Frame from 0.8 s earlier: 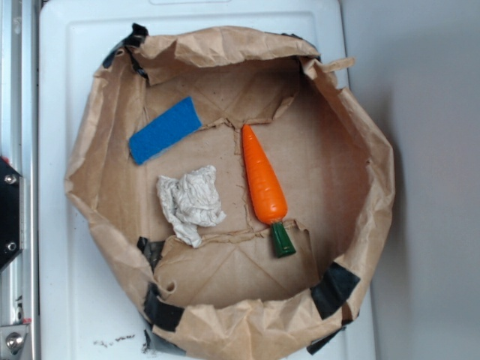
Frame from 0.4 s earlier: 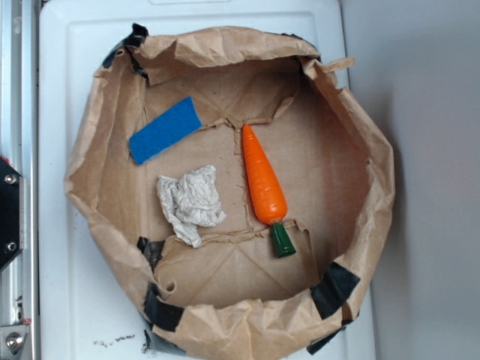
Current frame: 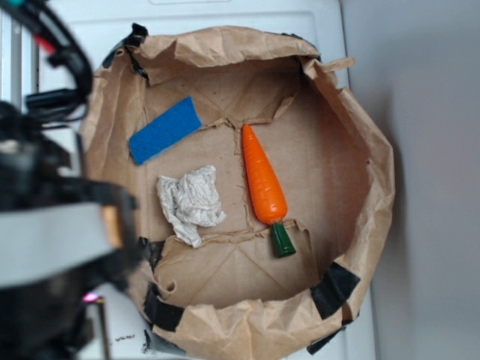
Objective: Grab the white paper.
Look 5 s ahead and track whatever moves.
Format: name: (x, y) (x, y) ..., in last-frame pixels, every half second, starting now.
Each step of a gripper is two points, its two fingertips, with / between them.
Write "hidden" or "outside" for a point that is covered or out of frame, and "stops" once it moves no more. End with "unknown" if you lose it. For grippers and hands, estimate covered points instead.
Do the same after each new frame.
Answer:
crumpled white paper: (191, 202) (191, 202) (191, 202) (191, 202) (191, 202) (195, 202) (216, 198) (230, 193) (216, 184) (211, 181) (217, 181)
blue rectangular sponge: (164, 130) (164, 130) (164, 130) (164, 130) hidden (164, 129) (160, 122) (157, 117) (157, 120) stops
black robot gripper: outside outside outside (197, 195)/(203, 121) (187, 216)/(187, 142) (174, 226)/(176, 153) (181, 223)/(183, 151) (192, 218)/(196, 148) (214, 200)/(229, 136) (229, 195)/(236, 132) (230, 200)/(229, 139)

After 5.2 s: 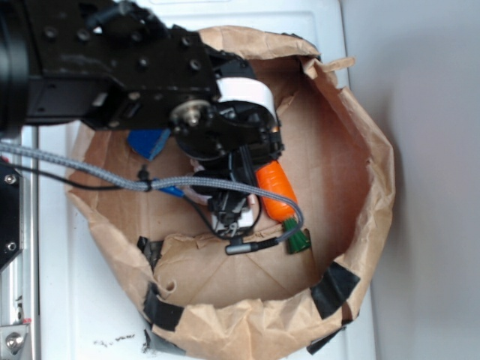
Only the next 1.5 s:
crumpled white paper: (221, 181) (210, 180) (204, 179) (198, 179)
black robot gripper: (229, 202)/(226, 142) (234, 204)/(234, 141) (234, 200)/(238, 138) (235, 196)/(243, 136)

